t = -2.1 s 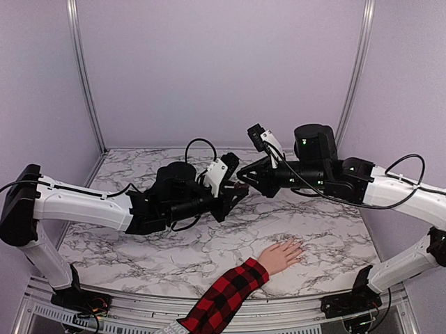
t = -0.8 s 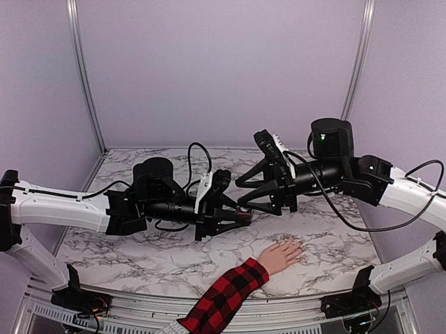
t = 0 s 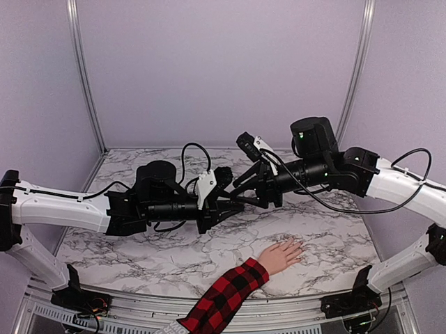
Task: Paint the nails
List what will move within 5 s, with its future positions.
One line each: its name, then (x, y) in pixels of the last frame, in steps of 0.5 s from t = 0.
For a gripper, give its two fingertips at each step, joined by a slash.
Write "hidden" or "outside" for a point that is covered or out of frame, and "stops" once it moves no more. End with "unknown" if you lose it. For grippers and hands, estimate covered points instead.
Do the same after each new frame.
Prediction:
nail polish brush cap: (236, 196) (236, 196) (238, 194) (242, 189) stops
robot's right gripper: (230, 196)/(234, 186) (232, 197)/(234, 190) (233, 196)/(234, 192) (237, 192)/(238, 188) (239, 190)/(239, 186) (241, 183)/(242, 179) (238, 186)/(239, 182) stops

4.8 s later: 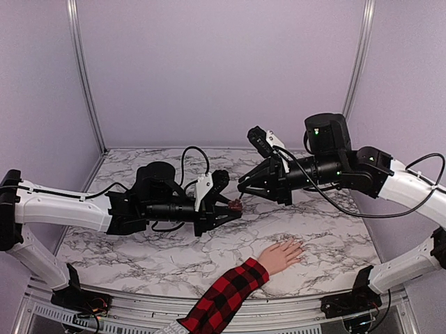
nail polish brush cap: (243, 187) (242, 189) (241, 190) (242, 189) (257, 177) (278, 185) (296, 208) (305, 223) (305, 228) (306, 230) (308, 230)
robot's right gripper: (239, 188)/(239, 184) (237, 190)/(237, 186) (236, 192)/(237, 188) (237, 189)/(238, 186) (248, 177)/(249, 173) (279, 180)/(281, 178) (296, 210)/(299, 209) (303, 220)/(306, 220) (302, 225)/(305, 224) (304, 227)/(307, 227) (306, 227)/(309, 227)

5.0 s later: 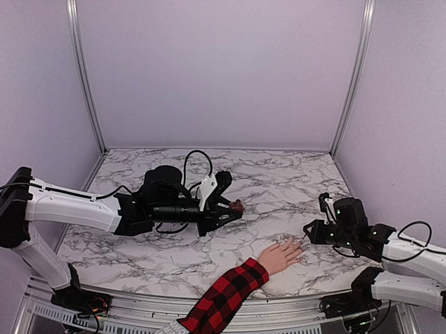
nail polish brush cap: (308, 230) (306, 232) (306, 232) (304, 229) (302, 228) (300, 231) stops
robot's right gripper: (306, 228)/(309, 228) (304, 230)/(307, 230) (303, 230)/(307, 230) (302, 228)/(305, 228) (299, 225)/(302, 224) (297, 230)/(300, 230) stops

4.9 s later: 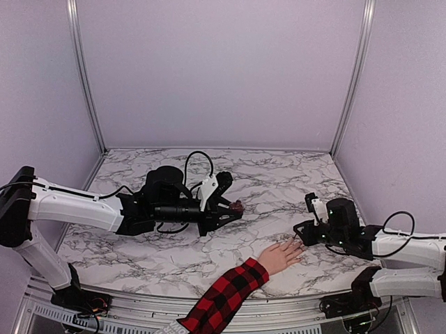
robot's right gripper: (295, 227)/(298, 227) (296, 226)/(299, 225) (296, 226)/(299, 225) (295, 226)/(298, 225) (296, 226)/(300, 225) (298, 226)/(301, 225) (298, 226)/(301, 226) (300, 226)/(303, 225) (302, 216)/(305, 216) (295, 225)/(298, 224) (295, 226)/(298, 226)

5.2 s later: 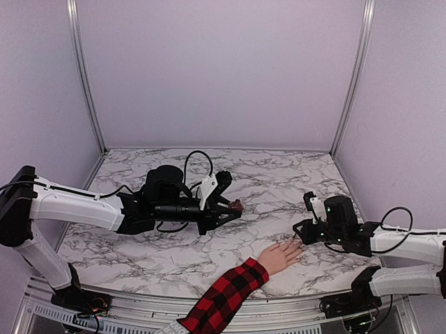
nail polish brush cap: (298, 230) (299, 230) (300, 230) (302, 228) (304, 223) (301, 227) (299, 231) (299, 232) (301, 231) stops
robot's right gripper: (295, 227)/(298, 226) (296, 227)/(300, 226) (298, 227)/(301, 227) (299, 227)/(302, 226) (302, 219)/(305, 219) (298, 223)/(301, 223) (296, 227)/(299, 227) (296, 229)/(299, 228) (298, 228)/(301, 227) (300, 226)/(303, 226) (297, 224)/(300, 223)

